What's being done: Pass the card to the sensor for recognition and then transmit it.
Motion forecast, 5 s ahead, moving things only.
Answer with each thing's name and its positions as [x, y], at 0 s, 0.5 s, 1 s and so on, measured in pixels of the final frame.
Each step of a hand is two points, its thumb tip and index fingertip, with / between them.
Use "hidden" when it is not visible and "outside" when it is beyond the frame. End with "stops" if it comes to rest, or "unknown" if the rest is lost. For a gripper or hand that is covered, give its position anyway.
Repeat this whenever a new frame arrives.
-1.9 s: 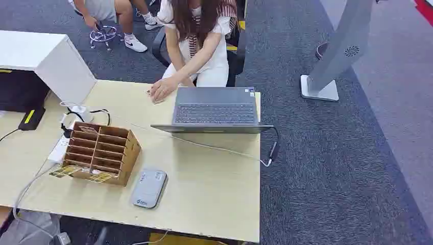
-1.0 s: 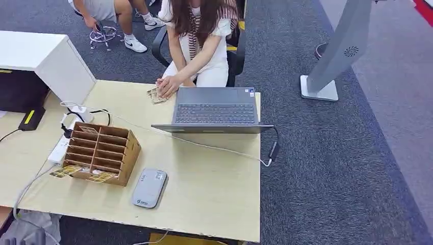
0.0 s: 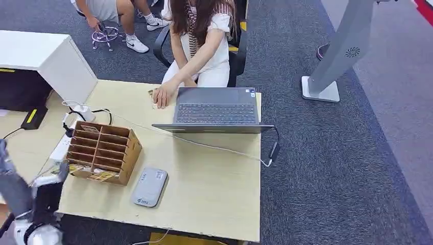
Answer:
pale printed card: [158, 102] [151, 92] [150, 95] [146, 98] [144, 110] [143, 135] [146, 165] [144, 169] [142, 173] [148, 146] [137, 80]
left robot hand: [65, 163]/[3, 141] [123, 124]/[100, 88] [148, 108]/[144, 72] [143, 102]/[145, 94] [140, 113]/[143, 106] [137, 137]/[140, 132] [142, 166]/[145, 160] [141, 170]/[143, 164] [140, 174]/[141, 167] [145, 148]/[149, 143] [135, 83]/[131, 74]
human hand (woman's) on the right: [154, 92]/[154, 102] [153, 84]/[155, 91] [155, 87]/[155, 92] [154, 88]/[154, 94] [161, 80]/[163, 86] [169, 80]/[171, 85] [163, 84]/[166, 90] [160, 86]/[161, 93] [158, 89]/[157, 95] [159, 86]/[158, 95] [161, 68]/[152, 85]

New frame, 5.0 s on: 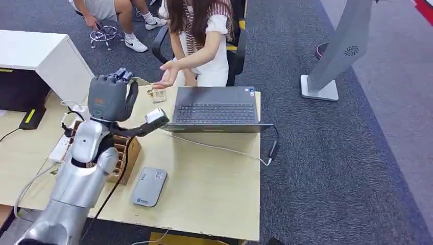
pale printed card: [137, 80] [135, 68] [141, 72] [138, 87] [150, 90] [158, 93] stops
left robot hand: [135, 83]/[131, 74] [131, 70]/[128, 60] [145, 92]/[138, 48] [147, 95]/[134, 51] [128, 144]/[114, 104] [112, 182]/[102, 144] [105, 194]/[102, 155] [105, 193]/[101, 153] [105, 191]/[101, 152] [103, 185]/[100, 160] [102, 177]/[103, 169]
human hand (woman's) on the right: [161, 68]/[152, 85] [140, 68]/[135, 72] [144, 72]/[137, 72] [144, 78]/[139, 75] [155, 78]/[151, 75] [173, 80]/[171, 80] [192, 83]/[191, 87] stops

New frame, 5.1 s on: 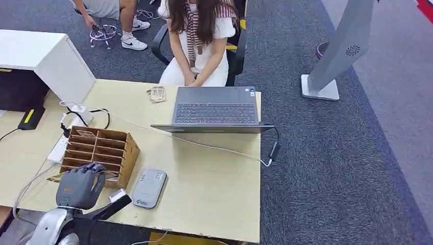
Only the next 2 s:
yellow printed card: [104, 174] [103, 168] [93, 145] [92, 109] [117, 77]
left robot hand: [102, 175]/[104, 169] [100, 171]/[102, 165] [92, 148]/[94, 142] [96, 110]/[97, 103] [117, 79]/[115, 72]
human hand (woman's) on the right: [192, 83]/[190, 87] [185, 80]/[183, 84] [166, 73]/[163, 82] [150, 67]/[146, 81] [139, 64]/[135, 71]

